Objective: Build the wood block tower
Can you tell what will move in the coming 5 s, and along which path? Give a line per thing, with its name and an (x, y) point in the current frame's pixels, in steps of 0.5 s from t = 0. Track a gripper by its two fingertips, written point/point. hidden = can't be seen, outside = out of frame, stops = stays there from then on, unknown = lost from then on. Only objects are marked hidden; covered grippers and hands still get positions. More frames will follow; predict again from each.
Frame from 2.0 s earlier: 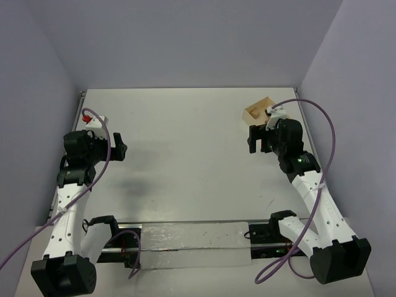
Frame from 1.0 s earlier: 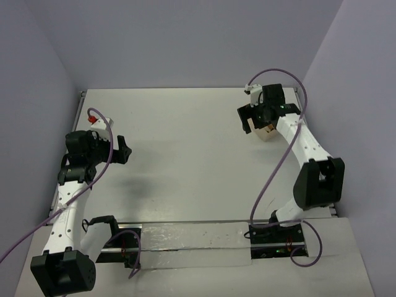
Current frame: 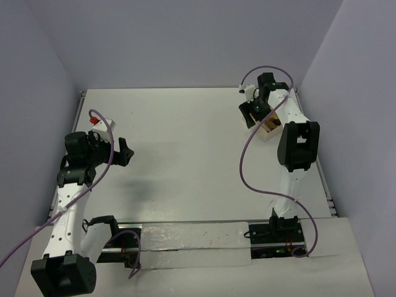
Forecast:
light wooden box: (264, 119) (264, 119) (264, 119) (261, 120) (230, 133) (188, 161) (180, 175) (178, 177) (179, 176) (182, 179) (174, 178)
light wood cube: hidden hidden hidden hidden hidden hidden hidden hidden hidden (176, 140) (173, 131)
brown rectangular block: (270, 124) (270, 124) (270, 124) (267, 125) (238, 137) hidden hidden hidden hidden hidden (199, 152)
dark brown cube: (277, 123) (277, 123) (276, 123) (273, 123) (242, 135) hidden hidden hidden hidden hidden (196, 175)
left gripper: (122, 138)/(97, 133) (122, 138)/(97, 133) (122, 138)/(97, 133) (122, 138)/(97, 133) (120, 137)/(95, 133) (114, 130)/(88, 126) (113, 129)/(87, 126) (114, 129)/(88, 126) stops
right gripper: (251, 127)/(267, 118) (254, 127)/(266, 119) (256, 129)/(262, 124) (255, 129)/(258, 126) (224, 141)/(229, 138) (191, 165)/(195, 161) (185, 173)/(188, 170) (181, 170)/(185, 168) (178, 163)/(181, 162) (176, 160)/(179, 160) (165, 159)/(168, 160)

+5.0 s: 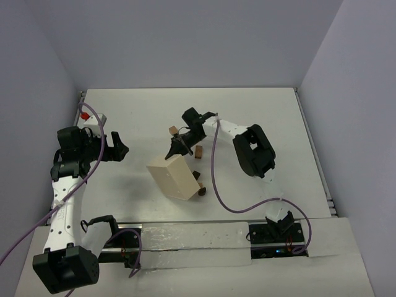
light wooden box: (174, 178) (163, 183) (162, 169) (190, 145) (235, 123) (275, 104) (280, 108) stops
left gripper: (114, 132)/(88, 129) (114, 132)/(88, 129) (114, 133)/(88, 129) (114, 134)/(88, 130) (114, 134)/(88, 131) (115, 135)/(89, 131) (115, 136)/(89, 132) (115, 137)/(89, 133) (126, 145)/(105, 138) (152, 167)/(143, 152) (177, 183)/(175, 166)
right gripper: (165, 159)/(168, 160) (154, 167)/(157, 166) (154, 163)/(158, 162) (177, 152)/(181, 149) (222, 127)/(225, 125) (261, 106)/(265, 105) (267, 111)/(270, 110) (269, 113)/(274, 111) (258, 114)/(276, 111) (244, 118)/(266, 113) (237, 127)/(261, 122)

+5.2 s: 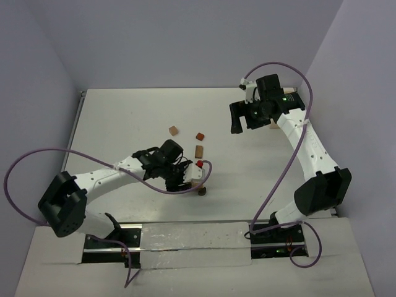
long light wood block: (194, 186) (194, 186) hidden hidden hidden (163, 118) (166, 121) (183, 128) (190, 149) (182, 147) (173, 118)
brown rectangular block: (199, 152) (199, 152) (199, 152) (199, 152) (199, 152) (199, 152) (199, 152) (199, 152) (200, 157) (201, 163) (201, 163)
small red-brown block: (200, 137) (200, 137) (200, 137) (200, 137) (200, 137) (200, 137) (200, 137) (200, 138) (200, 139) hidden (202, 150)
left gripper: (189, 189)/(189, 173) (198, 188)/(199, 173) (194, 191)/(195, 181) (190, 178)/(189, 170) (178, 141)/(175, 134) (165, 120)/(161, 114) (167, 123)/(164, 118) (184, 131)/(181, 125) (191, 151)/(189, 145) (183, 150)/(181, 144) (174, 121)/(172, 114)

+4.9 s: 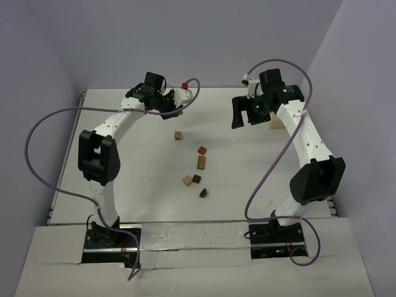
long light wood block: (174, 114) (172, 132) (179, 149) (189, 163) (182, 155) (179, 154) (178, 158) stops
light wood cube: (178, 135) (179, 138) (187, 153) (197, 172) (198, 175) stops
left gripper: (174, 118)/(172, 111) (174, 134)/(171, 128) (180, 152)/(179, 146) (189, 166)/(189, 159) (182, 158)/(182, 152) (179, 158)/(179, 151) (178, 161)/(178, 154) (178, 162)/(178, 154) (179, 163)/(178, 152) (178, 161)/(175, 147) (169, 146)/(162, 129)
right gripper: (237, 128)/(261, 124) (237, 128)/(261, 124) (237, 129)/(261, 124) (236, 129)/(260, 124) (236, 129)/(260, 125) (235, 130)/(259, 125) (234, 131)/(257, 126) (234, 131)/(257, 126) (233, 132)/(257, 127) (233, 132)/(257, 127) (232, 135)/(254, 129)

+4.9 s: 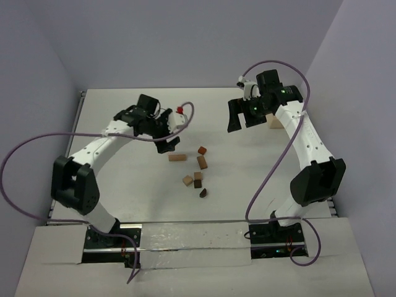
light wood cube: (198, 176) (198, 176) (198, 176) hidden (198, 176) (198, 176) (198, 176) (196, 178) (196, 178) (185, 158) (183, 157)
light wood cube: (187, 180) (187, 180) (187, 180) (187, 180) (188, 181) (188, 181) (188, 181) (189, 180) (189, 181) (178, 159) (176, 158)
left gripper: (174, 150)/(170, 131) (152, 132)/(132, 121) (140, 127)/(118, 123) (135, 125)/(113, 122) (135, 124)/(113, 122) (135, 124)/(113, 122) (135, 124)/(113, 122) (136, 124)/(113, 122) (136, 124)/(113, 122) (133, 122)/(110, 121) (128, 118)/(105, 119)
right gripper: (233, 131)/(257, 126) (225, 152)/(245, 142) (201, 178)/(219, 166) (189, 186)/(207, 176) (183, 183)/(203, 176) (183, 184)/(202, 177) (183, 185)/(201, 177) (185, 182)/(200, 176) (185, 183)/(199, 176) (174, 161)/(189, 157) (171, 159)/(187, 156)

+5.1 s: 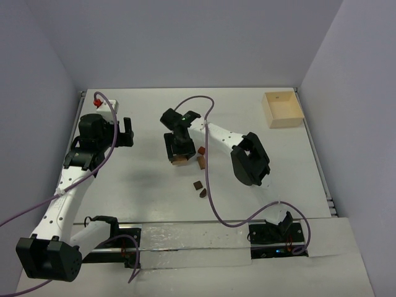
light wood cube: (176, 159) (174, 153) (174, 151) (174, 151) (174, 151) (173, 151) (174, 154) stops
right gripper: (171, 160)/(187, 157) (169, 155)/(185, 153) stops

